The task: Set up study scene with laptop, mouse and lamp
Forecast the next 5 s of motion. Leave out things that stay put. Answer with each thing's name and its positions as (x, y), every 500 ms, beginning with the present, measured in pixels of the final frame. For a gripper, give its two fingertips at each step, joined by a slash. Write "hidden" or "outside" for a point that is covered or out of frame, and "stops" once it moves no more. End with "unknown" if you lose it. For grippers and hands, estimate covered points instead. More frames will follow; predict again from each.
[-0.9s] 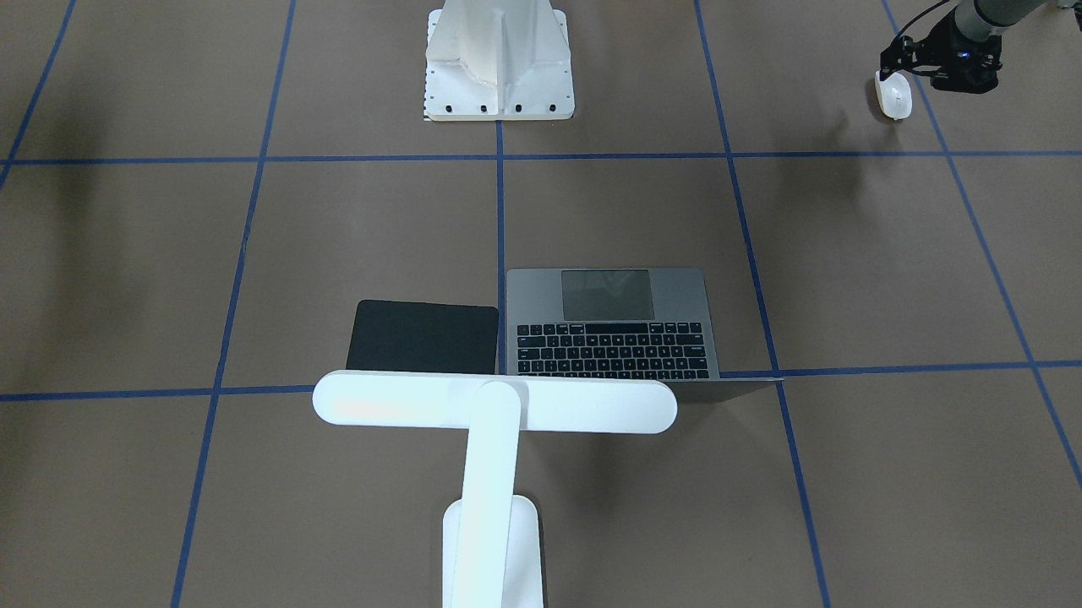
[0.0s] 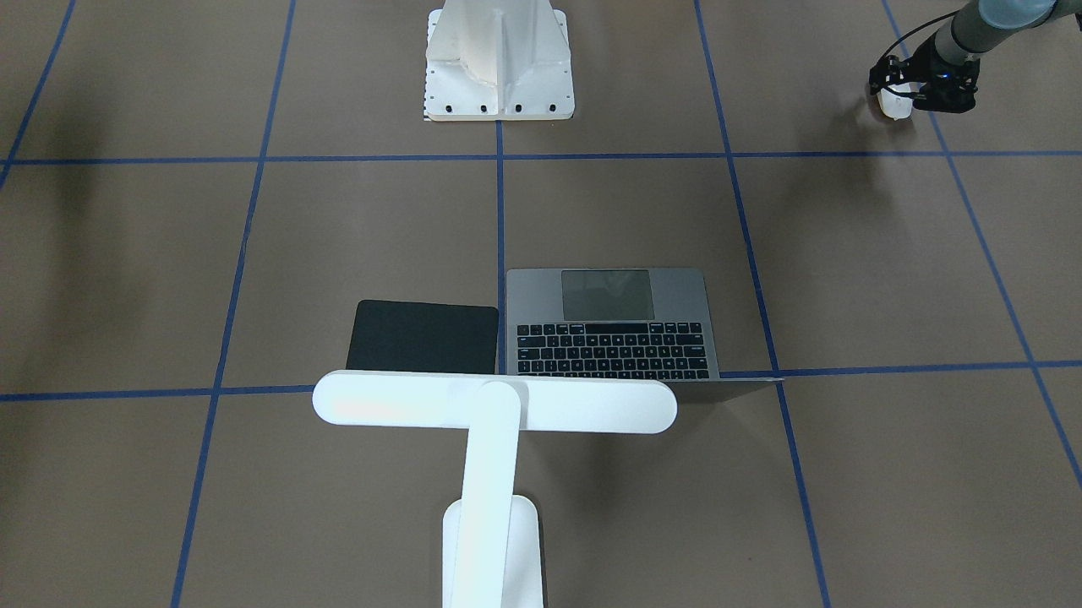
white computer mouse: (893, 95) (886, 90) (879, 85) (858, 87) (805, 108) (753, 129) (669, 155) (558, 204) (481, 264) (458, 313) (441, 348)
robot's left gripper: (918, 95)/(872, 90) (904, 96)/(872, 92) (895, 93)/(866, 88) (872, 77)/(844, 70) (828, 91)/(800, 85) (769, 121)/(737, 117) (679, 145)/(642, 143) (576, 194)/(535, 194) (487, 275)/(444, 278) (467, 322)/(423, 325) (471, 351)/(422, 354)

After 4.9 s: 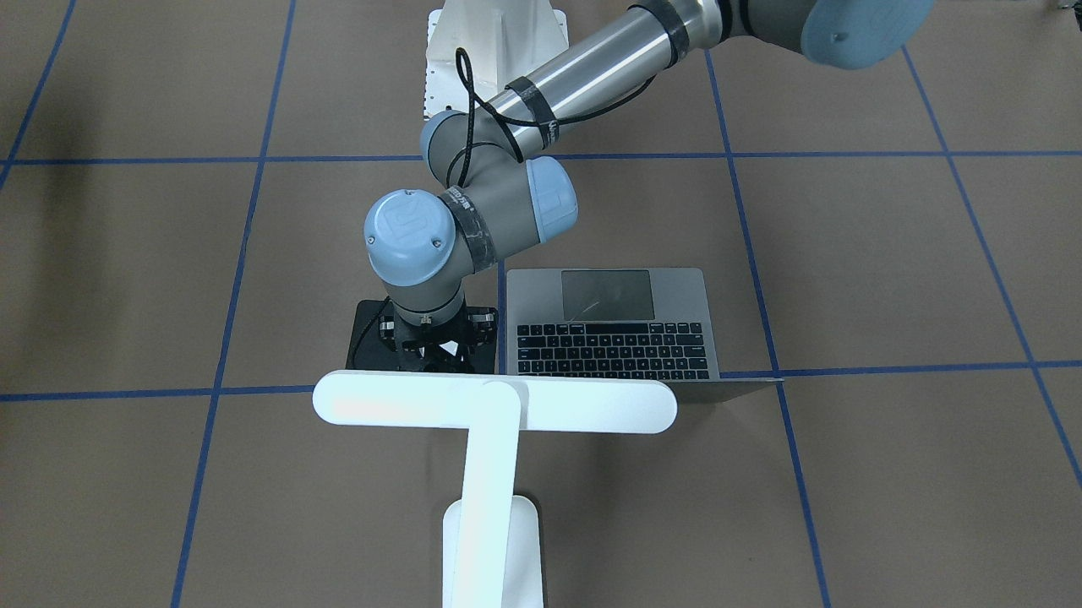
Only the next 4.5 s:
robot's left gripper: (469, 347)/(422, 350) (468, 348)/(408, 350) (501, 314)/(436, 312) (637, 270)/(572, 258) (864, 255)/(795, 237) outside/(1010, 195) outside outside stops

